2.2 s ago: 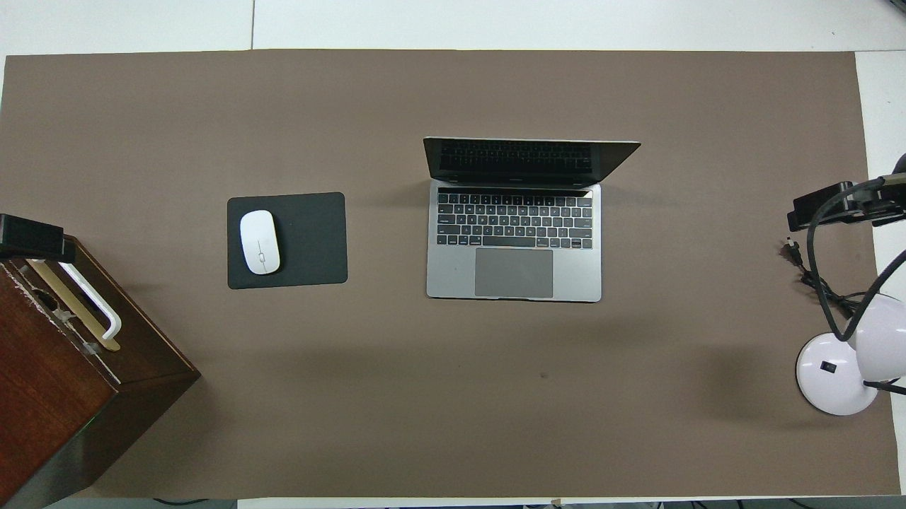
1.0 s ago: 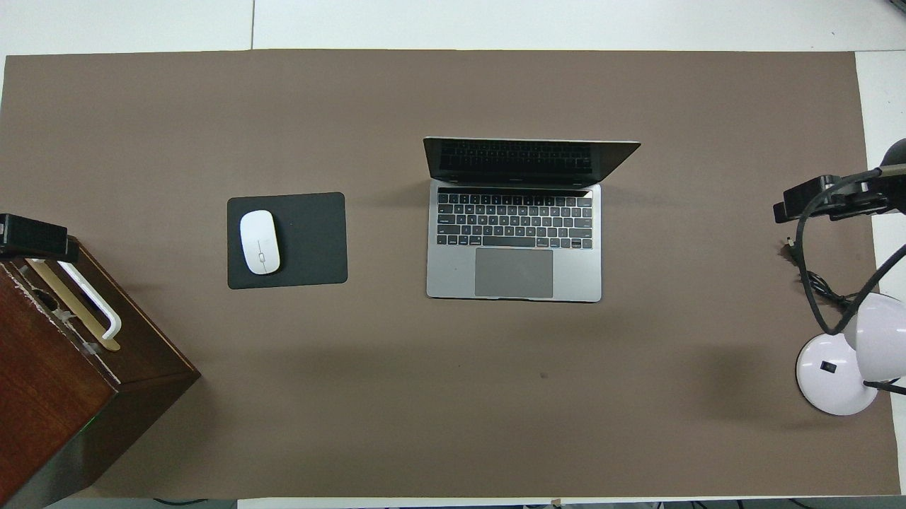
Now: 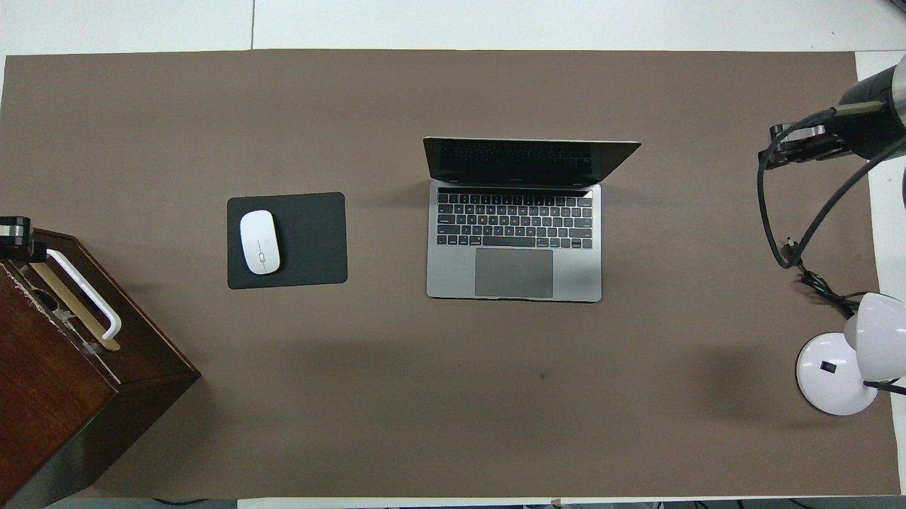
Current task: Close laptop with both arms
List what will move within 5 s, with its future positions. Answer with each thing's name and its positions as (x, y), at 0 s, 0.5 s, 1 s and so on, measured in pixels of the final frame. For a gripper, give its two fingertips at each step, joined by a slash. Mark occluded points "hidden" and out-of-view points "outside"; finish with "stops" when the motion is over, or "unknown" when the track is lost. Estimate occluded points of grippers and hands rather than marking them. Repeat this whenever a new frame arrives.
robot's left gripper: (37, 251)/(36, 252) (35, 230)/(34, 230) (84, 207)/(84, 207) (208, 238)/(207, 238) (299, 272)/(298, 272) (374, 282)/(374, 282) (419, 281)/(418, 281) (426, 277)/(426, 277) (436, 267)/(435, 267) (442, 274)/(442, 274) (443, 274)/(442, 274)
robot's right gripper: (765, 161)/(765, 161) (729, 132)/(729, 132) (685, 101)/(684, 101) (647, 75)/(647, 75) (605, 75)/(605, 75) (574, 99)/(574, 99) (556, 118)/(555, 118) (553, 129)/(552, 129) stops

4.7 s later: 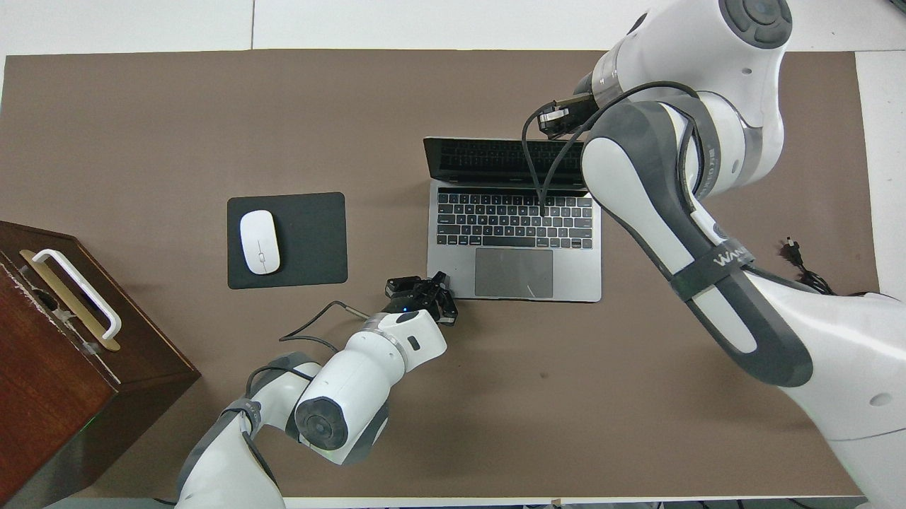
silver laptop: (521, 219) (521, 220) (520, 227) (517, 239) stops
robot's right gripper: (552, 132)/(552, 132) (549, 139)/(549, 139) (551, 154)/(551, 154) (547, 172)/(547, 172) (547, 188)/(546, 188) (546, 199)/(546, 199) (544, 205)/(543, 205) (541, 210)/(541, 210) stops

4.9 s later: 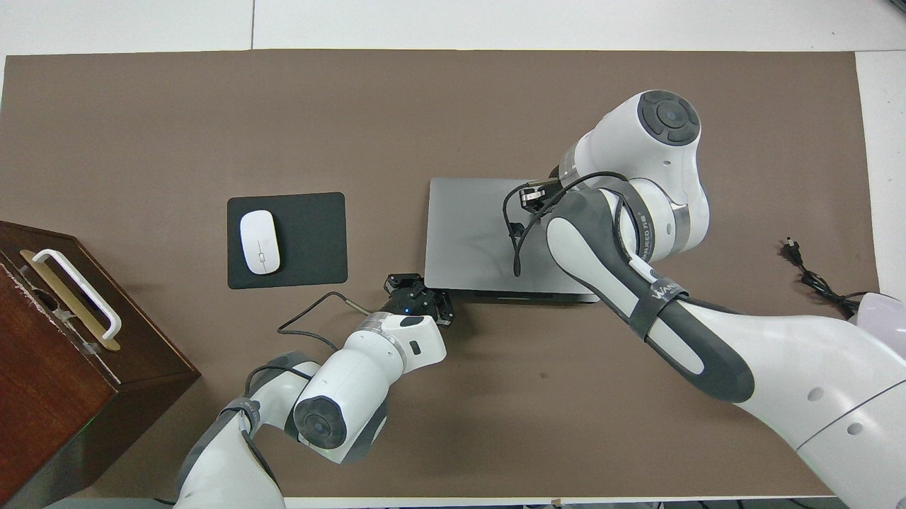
robot's left gripper: (441, 273)/(441, 273) (441, 273)/(441, 273) (437, 270)/(437, 270) (431, 268)/(431, 268) (416, 286)/(416, 286) (380, 307)/(380, 307) (329, 309)/(328, 309) (263, 296)/(221, 286) (188, 292)/(123, 288) (131, 269)/(57, 270) (115, 241)/(40, 243)
robot's right gripper: (538, 210)/(537, 210) (557, 197)/(557, 197) (590, 196)/(589, 196) (658, 217)/(630, 220) (699, 218)/(628, 226) (737, 236)/(659, 244) (801, 257)/(715, 260) (854, 261)/(767, 260) (837, 241)/(753, 241) (843, 236)/(761, 236) (865, 218)/(788, 220)

